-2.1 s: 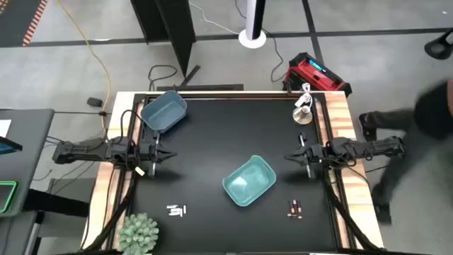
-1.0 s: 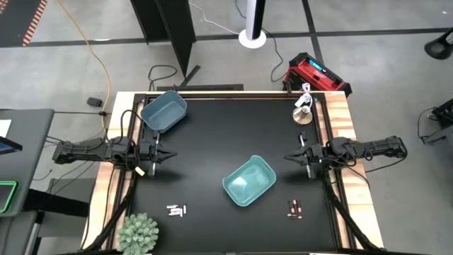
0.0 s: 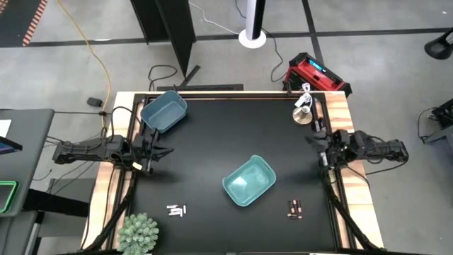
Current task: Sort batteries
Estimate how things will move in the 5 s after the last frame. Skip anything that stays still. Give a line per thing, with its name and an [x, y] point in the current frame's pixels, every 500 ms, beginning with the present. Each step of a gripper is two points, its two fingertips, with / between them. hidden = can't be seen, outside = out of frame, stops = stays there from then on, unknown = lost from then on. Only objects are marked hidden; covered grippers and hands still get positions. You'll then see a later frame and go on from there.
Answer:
black and copper battery: [291, 207] [291, 207] [291, 207] [290, 207] [289, 208] [288, 209] [285, 210] [278, 210] [272, 210] [267, 210] [265, 210]
left gripper: [174, 149]/[174, 149] [175, 145]/[175, 146] [177, 140]/[177, 143] [177, 139]/[177, 143] stops
right gripper: [305, 137]/[305, 138] [295, 142]/[295, 144] [292, 163]/[293, 165] [296, 184]/[298, 187] [294, 192]/[298, 196] [293, 199]/[297, 204] [292, 204]/[298, 209] [294, 204]/[299, 209] stops

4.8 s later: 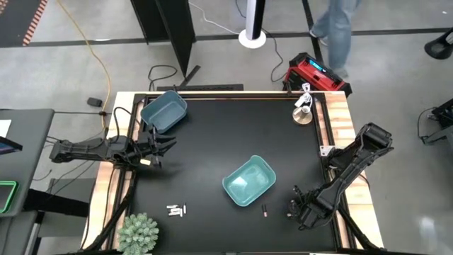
left gripper: [176, 137]/[176, 142] [176, 137]/[176, 142] [176, 139]/[177, 145] [176, 139]/[177, 145] [177, 139]/[177, 145] [177, 142]/[178, 147] [181, 148]/[181, 154] [189, 157]/[189, 166] [196, 164]/[195, 175] stops
right gripper: [297, 205]/[301, 208] [296, 204]/[300, 206] [281, 199]/[285, 202] [259, 178]/[262, 182] [258, 177]/[262, 182] [260, 177]/[265, 183] [268, 183]/[274, 189] [281, 194]/[287, 200] [291, 203]/[297, 209] stops

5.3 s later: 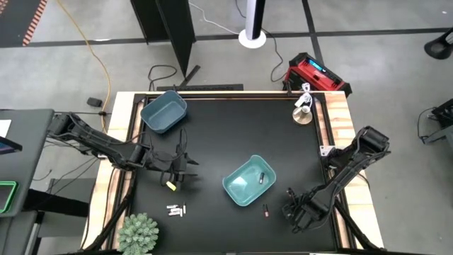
left gripper: [199, 164]/[197, 175] [199, 165]/[197, 176] [198, 166]/[197, 177] [194, 174]/[192, 185] [190, 182]/[187, 192] [189, 187]/[185, 197] [189, 185]/[185, 196] [190, 181]/[186, 193] [191, 178]/[188, 191] [191, 175]/[190, 188] [193, 173]/[192, 187]
right gripper: [291, 205]/[297, 208] [290, 204]/[294, 207] [288, 203]/[292, 205] [270, 189]/[274, 192] [255, 178]/[259, 182] [255, 178]/[260, 183] [271, 194]/[276, 199] [291, 215]/[296, 220] [280, 212]/[286, 217] [269, 210]/[275, 214] [264, 207]/[270, 211]

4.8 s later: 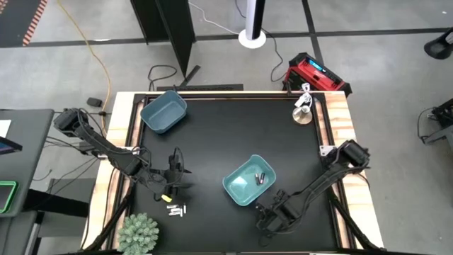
right gripper: [263, 208]/[269, 212] [266, 205]/[271, 209] [270, 202]/[274, 205] [259, 182]/[263, 185] [253, 177]/[258, 182] [281, 188]/[285, 195] [284, 201]/[288, 208] [287, 214]/[290, 221] stops

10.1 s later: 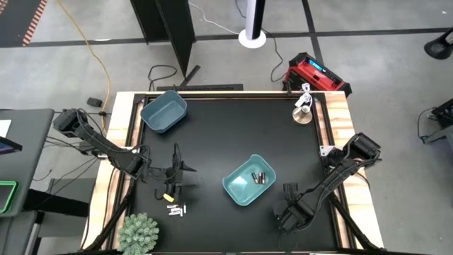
black and copper battery: hidden hidden hidden [274, 200] [255, 181] [252, 179] stops
right gripper: [291, 212]/[292, 217] [289, 212]/[290, 216] [286, 209]/[286, 213] [274, 198]/[275, 203] [256, 179]/[255, 183] [271, 185]/[271, 192] [287, 206]/[288, 213] [291, 217]/[293, 224] [291, 218]/[293, 225] [290, 215]/[292, 222] [291, 215]/[293, 221]

